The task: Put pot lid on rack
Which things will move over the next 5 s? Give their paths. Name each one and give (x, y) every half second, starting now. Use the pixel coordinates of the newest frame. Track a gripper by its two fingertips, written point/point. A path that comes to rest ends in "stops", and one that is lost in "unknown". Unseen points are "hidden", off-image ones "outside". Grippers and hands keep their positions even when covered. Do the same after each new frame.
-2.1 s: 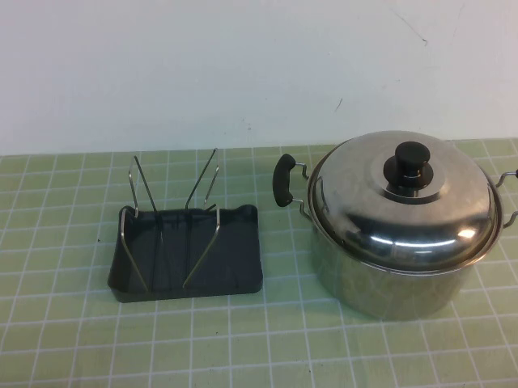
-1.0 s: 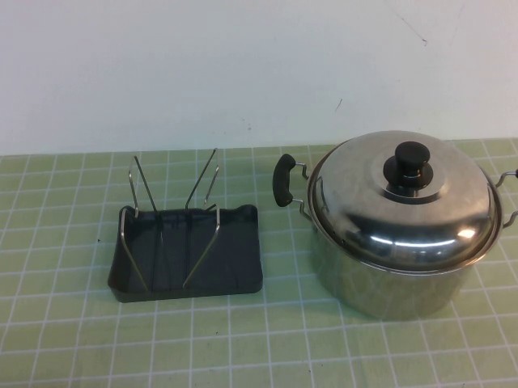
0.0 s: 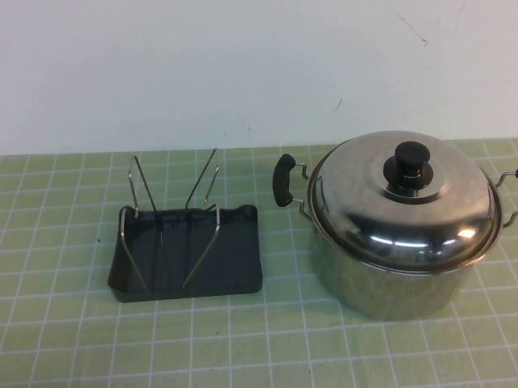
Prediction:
steel pot lid with black knob: (405, 200) (405, 200) (405, 200) (405, 200) (405, 200) (412, 169) (426, 117) (437, 123) (432, 142) (414, 142) (396, 122)
robot's left gripper: outside outside outside outside outside outside outside outside outside (110, 249)/(118, 249) (260, 193)/(282, 190)
robot's right gripper: outside (500, 111)/outside (418, 140)/(476, 106) (432, 139)/(490, 119) (385, 132)/(436, 112) (385, 144)/(413, 135) (419, 42)/(453, 29) (438, 44)/(473, 29) (431, 57)/(466, 42) (414, 47)/(447, 33) (404, 20)/(435, 2)

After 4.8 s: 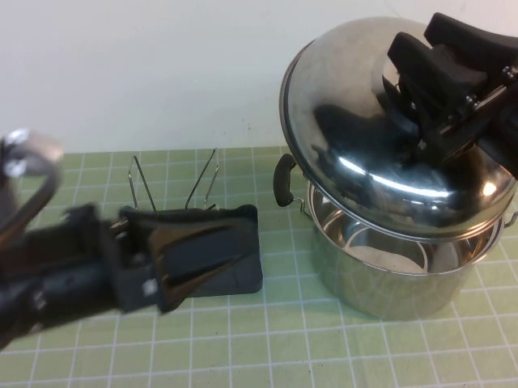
steel pot lid with black knob: (397, 129) (393, 112) (393, 112) (367, 92) (352, 82) (246, 77) (206, 115) (189, 164) (177, 195) (174, 197) (172, 199)
robot's left gripper: (226, 220)/(247, 221) (271, 141)/(293, 136) (315, 95)/(340, 86) (351, 60)/(368, 52) (368, 56)/(374, 54) (263, 44)/(271, 45) (216, 140)/(225, 142) (221, 181)/(229, 182) (200, 172)/(227, 179) (91, 136)/(91, 137) (3, 330)/(3, 330)
robot's right gripper: (398, 39)/(429, 23) (405, 15)/outside (405, 15)/outside (397, 20)/(427, 2) (388, 21)/outside (397, 24)/outside (400, 32)/outside (398, 39)/outside (412, 39)/outside outside outside

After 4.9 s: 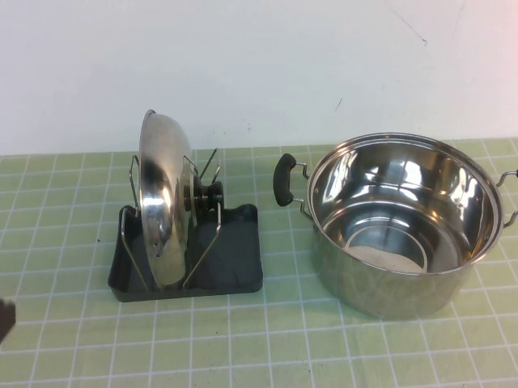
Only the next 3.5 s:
robot's left gripper: (5, 302)/(6, 302) (27, 386)/(28, 386) outside outside outside outside outside outside

